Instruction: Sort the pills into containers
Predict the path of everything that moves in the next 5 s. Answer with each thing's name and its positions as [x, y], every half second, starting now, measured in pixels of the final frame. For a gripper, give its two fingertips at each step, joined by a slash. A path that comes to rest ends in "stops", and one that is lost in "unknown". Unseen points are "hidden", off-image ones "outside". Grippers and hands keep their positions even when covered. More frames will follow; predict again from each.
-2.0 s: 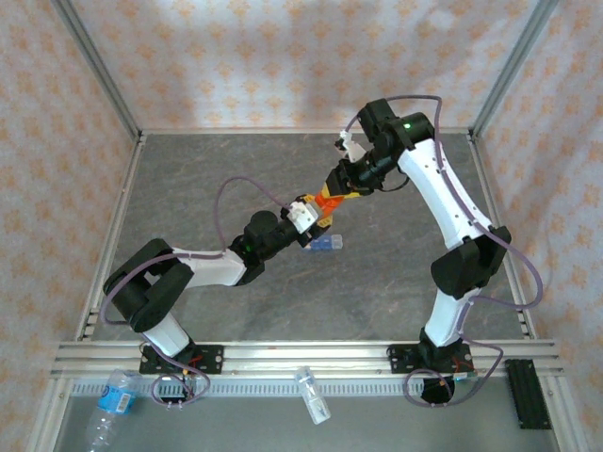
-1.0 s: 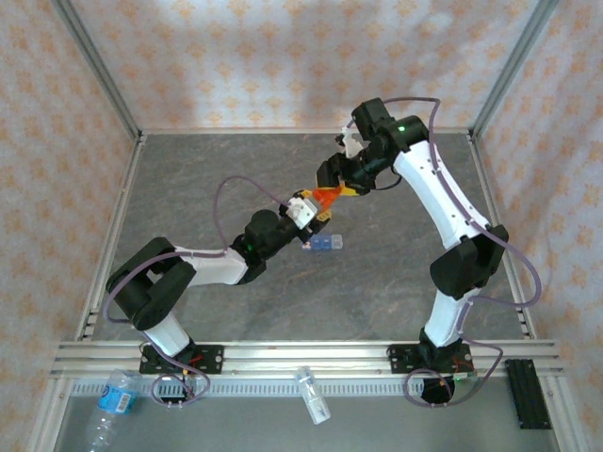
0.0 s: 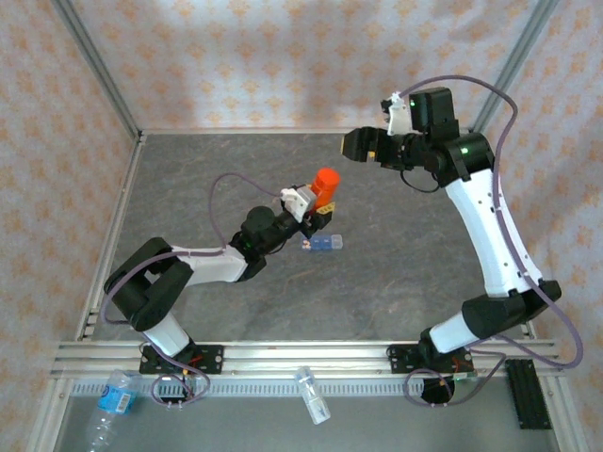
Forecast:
orange pill bottle: [323, 187] [321, 174] [323, 177] [323, 178] [323, 178] [321, 178] [318, 175] [318, 172] [322, 173] stops
robot's left gripper: [320, 189]/[333, 202] [326, 175]/[337, 188] [329, 177]/[339, 190] [330, 177]/[340, 190] [331, 177]/[341, 190] [325, 179]/[336, 190] [321, 176]/[333, 186] [320, 170]/[333, 181] [329, 174]/[339, 186] stops
robot's right gripper: [344, 148]/[370, 153] [331, 154]/[351, 153] [321, 157]/[340, 154] [318, 161]/[337, 158] [322, 162]/[334, 160] [319, 163]/[332, 163] [315, 157]/[331, 160] [312, 151]/[342, 152] [319, 153]/[343, 148] [318, 157]/[340, 152] [322, 159]/[339, 155]

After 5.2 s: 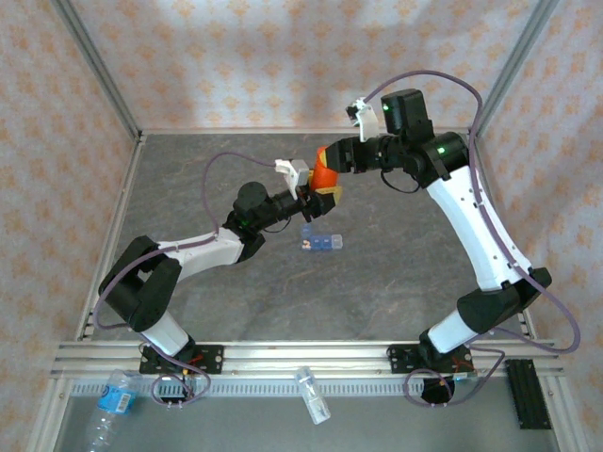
robot's right gripper: [325, 158]/[338, 156] [325, 159]/[338, 159] [324, 157]/[338, 160] [332, 144]/[361, 147] [323, 153]/[348, 148] [321, 157]/[343, 153] [324, 157]/[347, 153] [324, 160]/[344, 156] [326, 162]/[338, 160] [320, 159]/[334, 162] [321, 149]/[351, 155]

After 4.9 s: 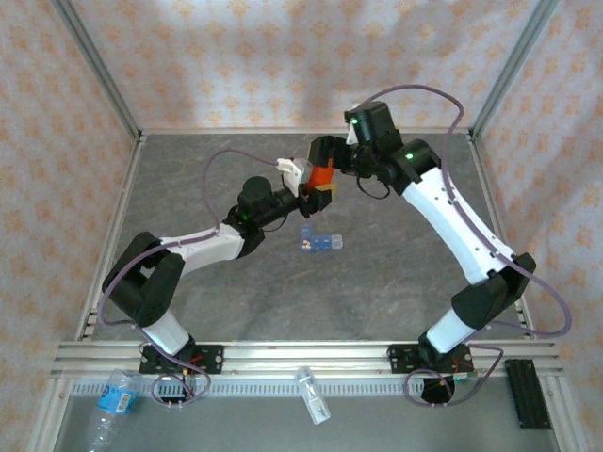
orange pill bottle: [319, 172] [328, 169] [331, 172] [330, 171] [324, 173] [324, 167] [331, 172] [332, 173] [332, 175] [329, 175] [324, 174]
robot's left gripper: [323, 172]/[335, 184] [336, 173]/[343, 185] [339, 177]/[345, 189] [340, 176]/[345, 188] [329, 175]/[340, 186] [328, 170]/[339, 181] [337, 176]/[344, 189] [340, 177]/[346, 191] [340, 179]/[346, 192] [332, 180]/[342, 191] [326, 174]/[337, 185]
robot's right gripper: [315, 154]/[344, 160] [331, 149]/[359, 144] [327, 161]/[349, 156] [330, 160]/[341, 158] [325, 159]/[338, 160] [327, 146]/[355, 151] [332, 145]/[359, 139] [331, 158]/[351, 153] [331, 160]/[345, 156] [328, 159]/[344, 160] [321, 152]/[342, 157]

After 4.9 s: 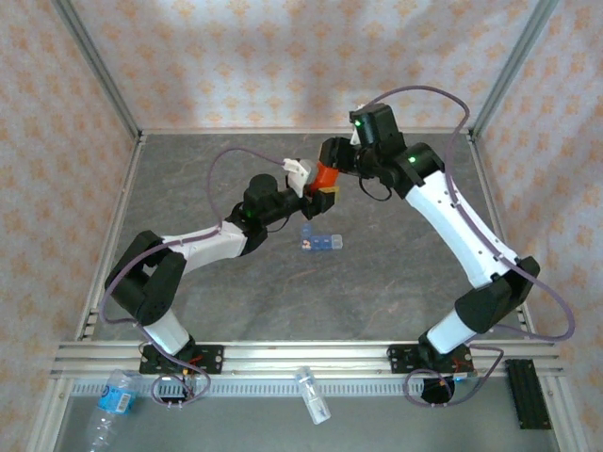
orange pill bottle: [324, 175] [325, 170] [331, 171] [333, 172] [332, 172] [330, 173] [328, 174] [331, 177] [334, 180] stops
robot's left gripper: [327, 176]/[338, 187] [329, 171]/[340, 183] [341, 175]/[346, 188] [342, 175]/[347, 188] [341, 179]/[347, 191] [325, 179]/[336, 191] [328, 174]/[340, 187] [343, 185]/[349, 198] [344, 188]/[350, 200] [345, 188]/[350, 201] [336, 189]/[345, 200]
robot's right gripper: [325, 154]/[342, 158] [342, 128]/[372, 136] [331, 152]/[356, 146] [329, 159]/[349, 155] [334, 162]/[345, 160] [324, 163]/[336, 165] [330, 145]/[358, 152] [334, 152]/[360, 147] [332, 167]/[355, 161] [336, 170]/[349, 167] [333, 169]/[345, 170]

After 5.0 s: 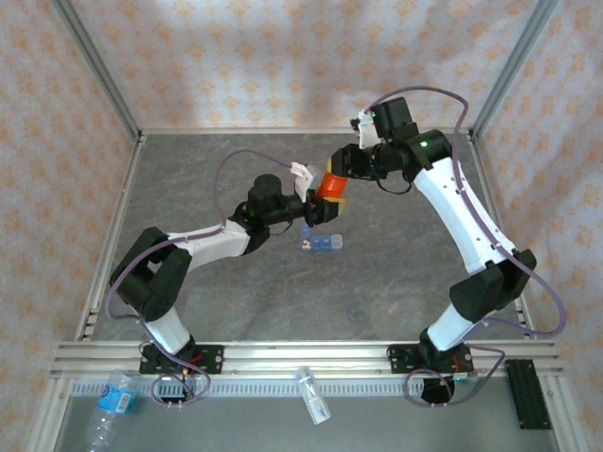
robot's left gripper: [336, 189]/[345, 200] [328, 182]/[339, 193] [333, 177]/[342, 190] [341, 184]/[346, 196] [342, 184]/[347, 197] [343, 183]/[347, 196] [339, 185]/[345, 197] [324, 187]/[336, 199] [329, 180]/[340, 194] [341, 182]/[346, 196] [343, 186]/[348, 199]
robot's right gripper: [333, 169]/[345, 170] [326, 161]/[344, 166] [342, 135]/[369, 137] [334, 162]/[358, 157] [333, 164]/[353, 160] [332, 166]/[348, 162] [331, 167]/[344, 165] [324, 170]/[337, 173] [337, 142]/[365, 151] [336, 155]/[361, 153] [332, 165]/[351, 161]

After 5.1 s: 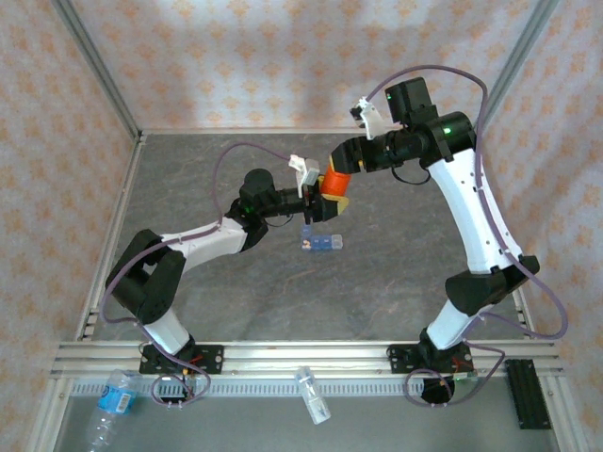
robot's left gripper: [343, 186]/[348, 199] [342, 187]/[347, 200] [329, 187]/[339, 199] [329, 181]/[339, 194] [343, 183]/[349, 197] [344, 186]/[349, 200] [340, 188]/[347, 200] [329, 187]/[341, 199] [331, 182]/[342, 195] [341, 183]/[346, 195] [342, 185]/[346, 197]
robot's right gripper: [332, 165]/[350, 162] [332, 170]/[345, 168] [325, 170]/[338, 172] [321, 152]/[347, 157] [331, 162]/[357, 156] [333, 169]/[352, 164] [334, 170]/[347, 170] [329, 170]/[343, 173] [343, 136]/[371, 145] [337, 156]/[363, 155] [330, 164]/[351, 162]

